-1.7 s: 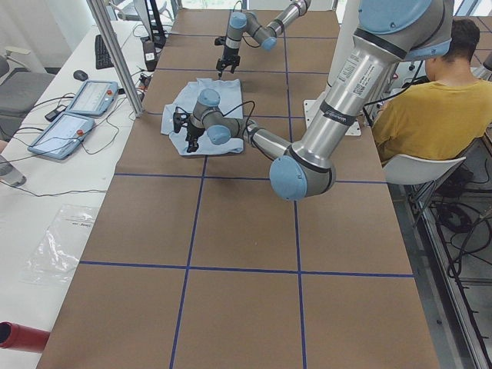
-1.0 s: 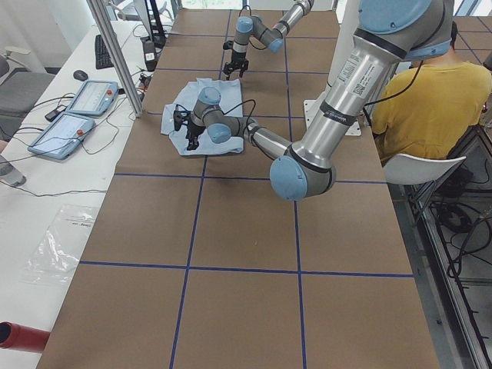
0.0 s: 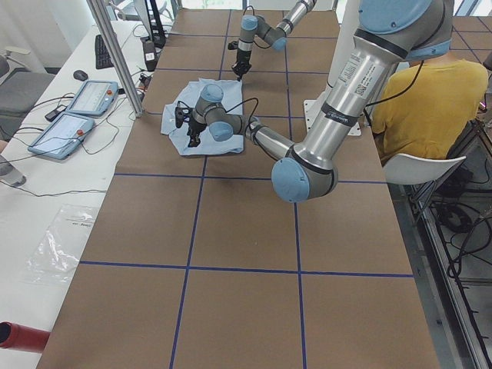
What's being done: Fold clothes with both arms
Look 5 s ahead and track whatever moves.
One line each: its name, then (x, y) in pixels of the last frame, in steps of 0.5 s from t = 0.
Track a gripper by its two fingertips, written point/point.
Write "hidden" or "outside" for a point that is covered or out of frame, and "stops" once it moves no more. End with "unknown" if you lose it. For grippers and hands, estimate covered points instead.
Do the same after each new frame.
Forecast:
light blue shirt: (205, 117) (215, 113) (230, 109) (250, 106) (255, 105) (258, 104) (258, 104) (258, 104) (258, 104) (252, 107) (246, 111)
robot's left gripper: (190, 147)/(189, 136) (193, 139)/(192, 128) (209, 123)/(207, 112) (221, 120)/(219, 108) (237, 124)/(233, 113) (251, 134)/(244, 123) (260, 139)/(252, 129) (259, 142)/(252, 133) (255, 143)/(252, 140) (245, 142)/(245, 142) (213, 143)/(213, 143)
robot's right gripper: (239, 82)/(239, 82) (257, 73)/(257, 73) (288, 71)/(288, 71) (302, 70)/(302, 70) (306, 68)/(311, 65) (281, 65)/(292, 61) (241, 68)/(253, 67) (235, 69)/(248, 69) stops

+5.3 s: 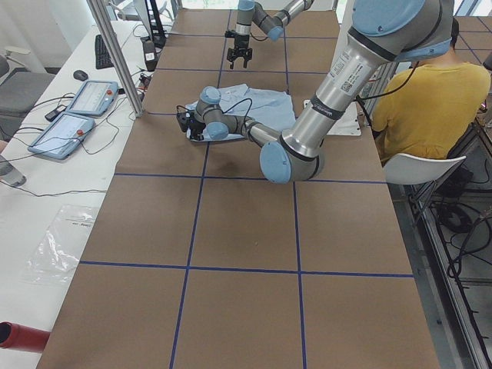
robot's left gripper: (195, 140)/(195, 140) (183, 131)/(183, 131) (186, 129)/(183, 119) stops
robot's right gripper: (232, 70)/(244, 69) (231, 71)/(244, 70) (238, 85)/(248, 83) (258, 104)/(262, 96) (268, 107)/(266, 96) (271, 107)/(267, 95) (265, 93)/(261, 81) (265, 83)/(261, 72) (265, 85)/(266, 74) (272, 89)/(276, 80) (274, 92)/(284, 88)

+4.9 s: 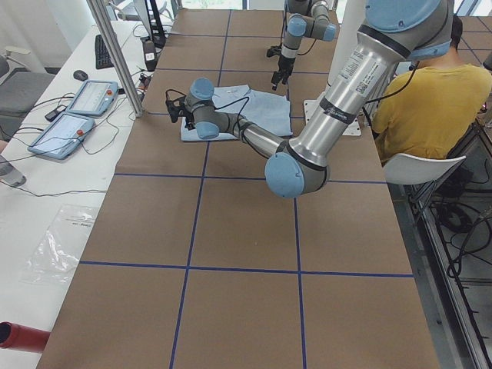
robot's left gripper: (187, 127)/(183, 115) (187, 127)/(183, 115) (187, 127)/(183, 115) (187, 127)/(183, 115) (187, 126)/(183, 114) (187, 125)/(183, 113) (187, 124)/(183, 112) (188, 123)/(183, 111) (202, 121)/(197, 109) (248, 116)/(241, 106) (266, 128)/(259, 119)
robot's right gripper: (274, 91)/(283, 85) (277, 95)/(289, 92) (281, 98)/(294, 95) (280, 99)/(293, 96) (278, 100)/(290, 97) (279, 104)/(291, 100) (280, 104)/(288, 102) (284, 103)/(284, 103) stops

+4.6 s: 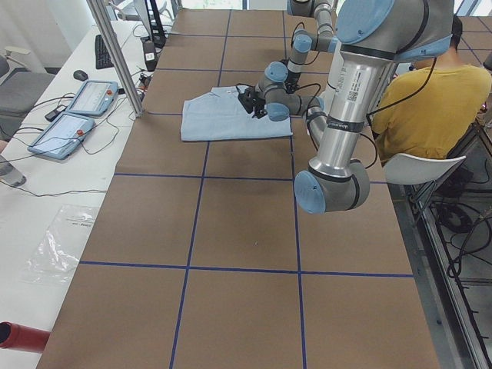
robot's left gripper: (253, 117)/(247, 107) (268, 129)/(261, 120) (278, 136)/(271, 127) (282, 138)/(275, 130) (286, 138)/(280, 130) (290, 138)/(284, 131) (290, 136)/(287, 133) (289, 127)/(289, 127) (293, 109)/(293, 109) (286, 98)/(286, 98) (251, 99)/(251, 99)
robot's right gripper: (284, 102)/(284, 102) (283, 101)/(283, 101) (282, 101)/(283, 101) (282, 101)/(282, 101) (282, 101)/(282, 101) (283, 101)/(283, 101) (283, 101)/(283, 101) (283, 101)/(284, 101) (289, 85)/(289, 85) (276, 67)/(277, 67) (247, 73)/(247, 73)

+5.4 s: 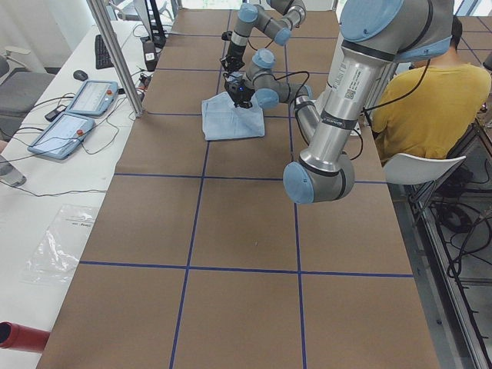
robot's left gripper: (236, 106)/(235, 106) (214, 116)/(214, 116) (205, 126)/(205, 126) (200, 133)/(196, 122) (197, 140)/(196, 127) (188, 165)/(194, 147) (167, 207)/(181, 189) (181, 227)/(196, 206) (188, 223)/(202, 202) (192, 230)/(204, 207) (189, 220)/(199, 196)
robot's right gripper: (227, 79)/(228, 79) (209, 90)/(209, 90) (203, 98)/(206, 98) (198, 92)/(210, 91) (199, 75)/(210, 72) (206, 47)/(213, 42) (223, 27)/(225, 21) (234, 16)/(235, 10) (239, 10)/(239, 4) stops

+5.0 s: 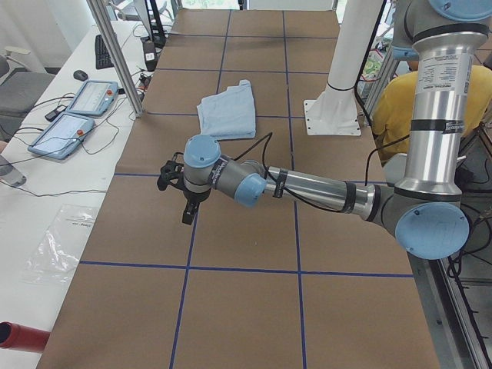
robot's left gripper: (189, 220)/(199, 196) (190, 210)/(201, 187) (191, 211)/(201, 188) (191, 209)/(202, 186) (192, 213)/(203, 190) (195, 223)/(207, 200) (195, 228)/(207, 205) (194, 229)/(206, 205) (196, 236)/(206, 211) (200, 242)/(208, 216) (198, 245)/(207, 220)

